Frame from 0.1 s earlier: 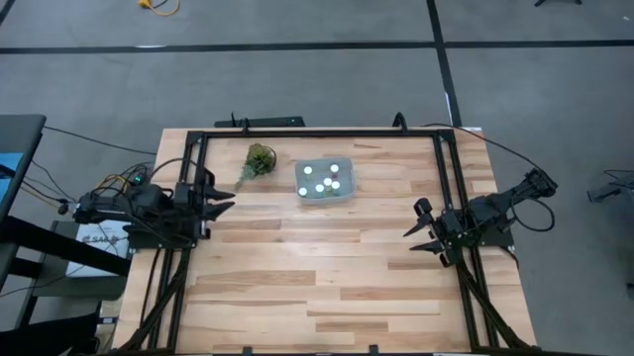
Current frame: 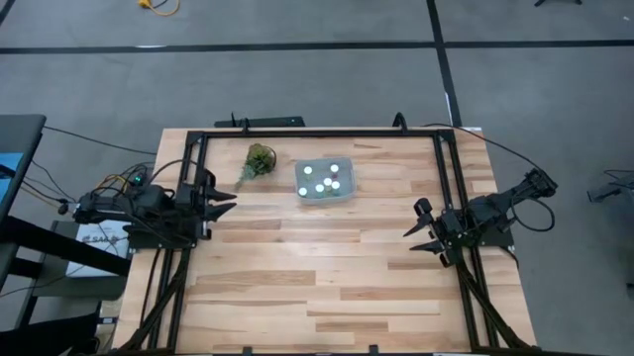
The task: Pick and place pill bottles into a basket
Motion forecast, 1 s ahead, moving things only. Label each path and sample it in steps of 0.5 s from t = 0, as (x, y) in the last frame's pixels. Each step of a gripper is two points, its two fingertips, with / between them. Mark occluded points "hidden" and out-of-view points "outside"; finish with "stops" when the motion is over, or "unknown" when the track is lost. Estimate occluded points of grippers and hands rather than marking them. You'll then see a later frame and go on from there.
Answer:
robot's left gripper: (237, 197)/(237, 202) (244, 207)/(243, 212) (244, 217)/(243, 222)

